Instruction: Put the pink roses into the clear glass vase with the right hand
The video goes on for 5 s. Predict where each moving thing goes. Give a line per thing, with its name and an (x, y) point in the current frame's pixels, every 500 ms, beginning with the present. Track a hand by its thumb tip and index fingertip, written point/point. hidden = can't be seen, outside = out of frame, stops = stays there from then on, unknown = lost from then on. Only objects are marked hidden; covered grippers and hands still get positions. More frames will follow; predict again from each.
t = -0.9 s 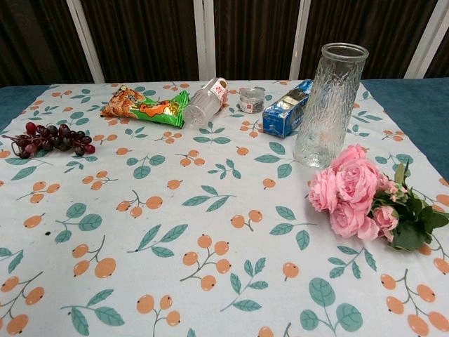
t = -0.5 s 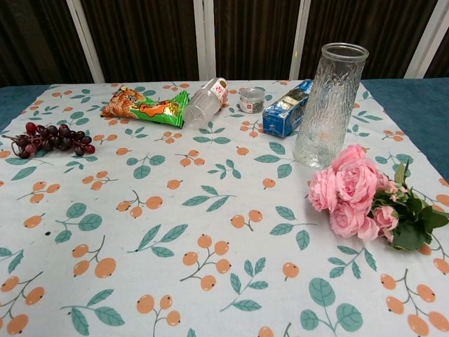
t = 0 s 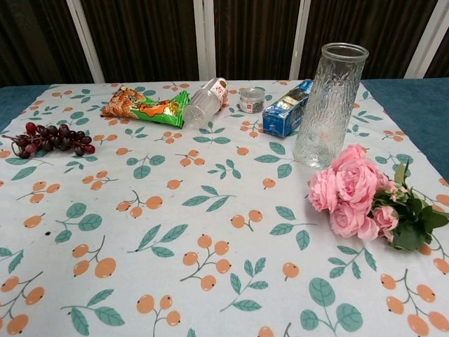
pink rose bouquet: (376, 199) (376, 199) (376, 199) (375, 200) (387, 162) hidden (407, 4) (374, 3) (357, 3) (370, 6) (373, 12)
robot hand with orange fingertips: outside outside (416, 224)/(383, 147) (390, 230)/(370, 166) (387, 188)/(376, 139) outside outside outside outside outside outside

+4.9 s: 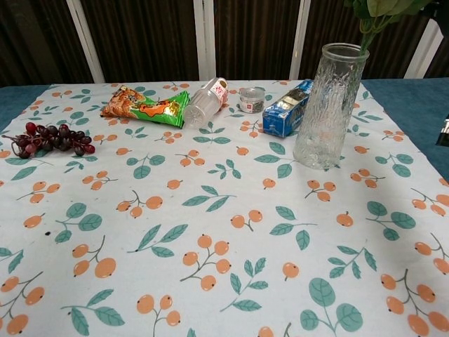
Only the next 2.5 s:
pink rose bouquet: (376, 11) (359, 17) (353, 24) (356, 27) (365, 26) (364, 25)
robot hand with orange fingertips: outside (355, 0)/(358, 0) (349, 4)/(353, 4) (342, 14)/(351, 10) (365, 34)/(379, 11) (415, 86)/(425, 25)

